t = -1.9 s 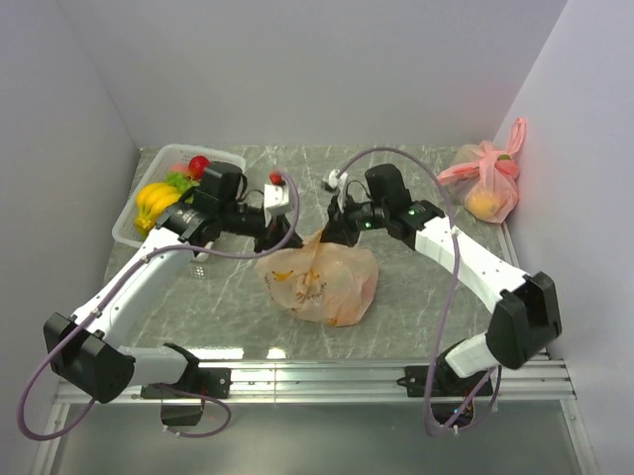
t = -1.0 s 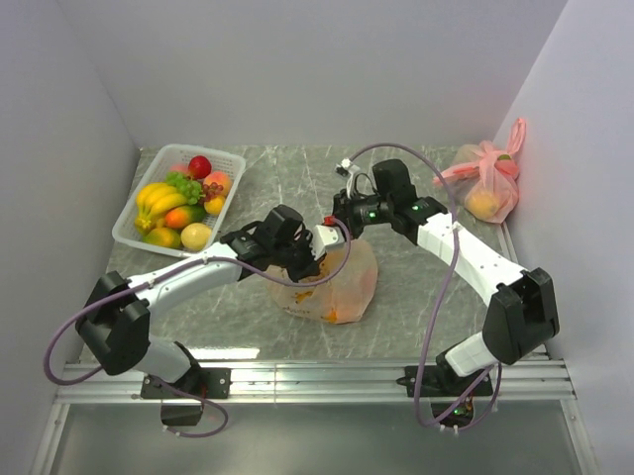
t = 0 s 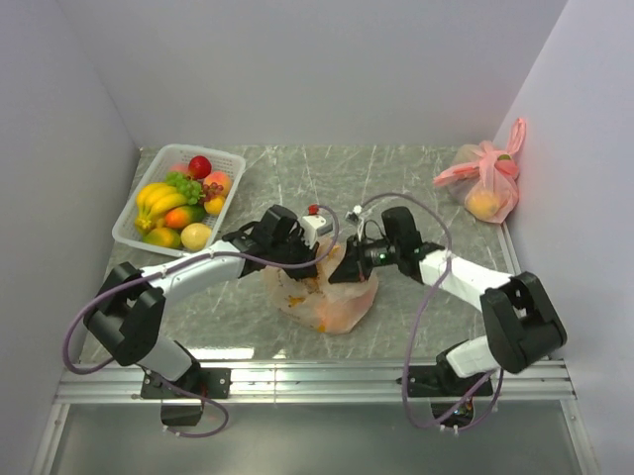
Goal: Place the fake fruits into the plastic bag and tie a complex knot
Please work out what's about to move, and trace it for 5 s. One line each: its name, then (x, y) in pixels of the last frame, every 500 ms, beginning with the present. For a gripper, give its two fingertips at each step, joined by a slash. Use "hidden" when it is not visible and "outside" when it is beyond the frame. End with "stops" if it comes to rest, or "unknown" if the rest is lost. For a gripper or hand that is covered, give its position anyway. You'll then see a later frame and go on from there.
orange plastic bag of fruit: (323, 288) (317, 294) (317, 295) (315, 297) (305, 295) (305, 295) (308, 296) (312, 296) (318, 294) stops
robot's left gripper: (316, 273)/(316, 273) (316, 270)/(316, 270) (312, 275)/(312, 275) (322, 279)/(322, 279) (331, 267)/(331, 267) (330, 270)/(330, 270) (329, 281)/(329, 281) (333, 275)/(333, 275) stops
robot's right gripper: (328, 280)/(328, 280) (326, 277)/(329, 277) (331, 270)/(341, 267) (314, 283)/(325, 285) (299, 274)/(305, 276) (322, 272)/(329, 270) (320, 276)/(321, 276) (327, 275)/(337, 266) (340, 271)/(348, 268) (328, 276)/(344, 276) (326, 273)/(340, 277)

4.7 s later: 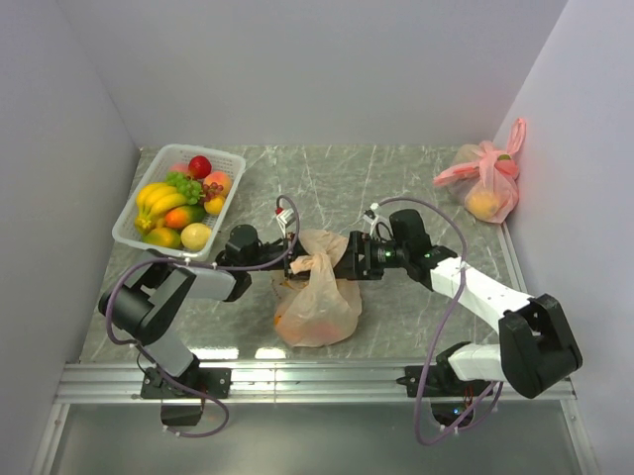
robot's left gripper: (331, 275)/(331, 275) (328, 271)/(328, 271) (330, 274)/(330, 274) (327, 283)/(327, 283) (334, 278)/(334, 278) (349, 274)/(349, 274) (350, 275)/(350, 275) (350, 276)/(350, 276) (351, 277)/(351, 277) (355, 273)/(355, 273) (368, 281)/(368, 281)
robot's right gripper: (326, 275)/(342, 277) (325, 271)/(337, 274) (326, 274)/(337, 277) (326, 269)/(334, 269) (316, 284)/(326, 279) (305, 286)/(317, 283) (320, 285)/(330, 277) (340, 280)/(350, 273) (355, 269)/(355, 269) (335, 288)/(335, 288) (326, 285)/(326, 284)

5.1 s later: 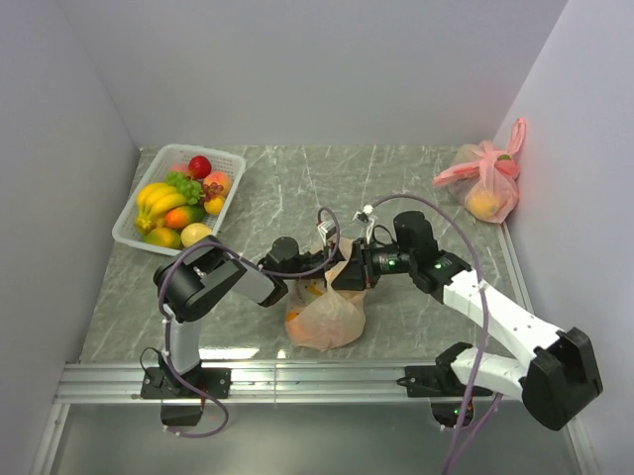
orange plastic bag of fruit: (326, 300) (330, 299) (331, 298) (332, 298) (333, 298) (334, 298) (334, 298) (338, 297) stops
robot's left gripper: (370, 284)/(370, 284) (373, 284)/(373, 284) (373, 284)/(373, 284) (374, 285)/(374, 285) (374, 285)/(374, 285) (374, 286)/(374, 285) (374, 285)/(374, 285) (363, 281)/(363, 279) (320, 262)/(325, 274) (337, 276)/(339, 291) (347, 281)/(349, 292)
robot's right gripper: (330, 285)/(332, 284) (350, 281)/(359, 269) (375, 278)/(379, 279) (373, 275)/(376, 277) (373, 277)/(373, 277) (375, 279)/(375, 279) (374, 278)/(376, 280) (376, 273)/(376, 273) stops

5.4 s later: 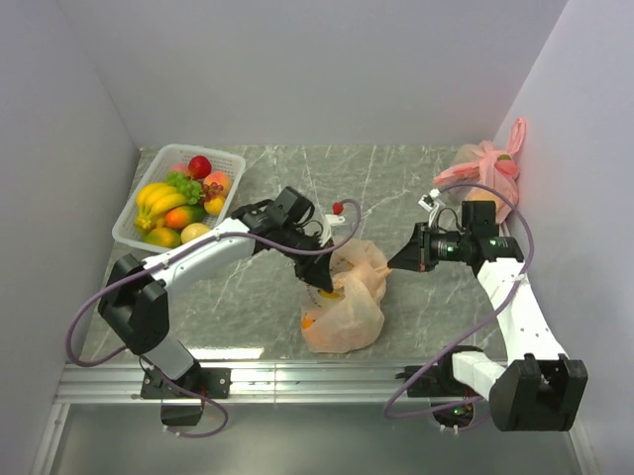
orange plastic bag of fruit: (343, 298) (328, 294) (329, 294) (330, 294) (330, 294) (337, 286) (339, 278) (336, 280) stops
robot's left gripper: (332, 290)/(332, 290) (291, 289)/(291, 289) (296, 284)/(296, 284) (300, 283)/(300, 283) (301, 281)/(301, 281) (285, 279)/(285, 279) (272, 272)/(272, 272) (271, 256)/(271, 256) (274, 256)/(274, 256) stops
robot's right gripper: (388, 263)/(388, 263) (416, 248)/(416, 248) (373, 263)/(381, 249) (352, 279)/(357, 262) (358, 279)/(360, 273) (375, 255)/(375, 255) (382, 254)/(382, 254) (370, 250)/(370, 250) (367, 254)/(367, 254) (368, 274)/(372, 263) (370, 267)/(371, 265)

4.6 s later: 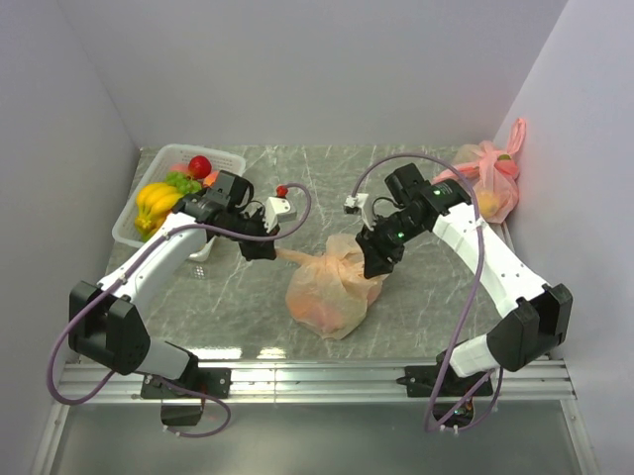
orange plastic bag of fruit: (335, 287) (335, 281) (333, 278) (360, 283) (361, 283) (361, 283) (360, 279) (348, 264) (348, 243) (356, 219) (359, 201)
robot's left gripper: (276, 257)/(276, 257) (276, 256)/(276, 256) (260, 261)/(260, 261) (234, 269)/(236, 273) (283, 250)/(285, 282) (312, 257)/(310, 283) (318, 269)/(318, 269) (294, 238)/(294, 238) (295, 244)/(295, 244) (313, 180)/(313, 180) (287, 188)/(312, 191)
robot's right gripper: (365, 277)/(370, 265) (372, 264)/(372, 264) (401, 255)/(401, 255) (434, 269)/(434, 269) (426, 280)/(434, 255) (425, 272)/(429, 259) (423, 263)/(423, 263) (407, 247)/(407, 247) (415, 250)/(415, 250) (430, 191)/(430, 191) (409, 204)/(425, 206)

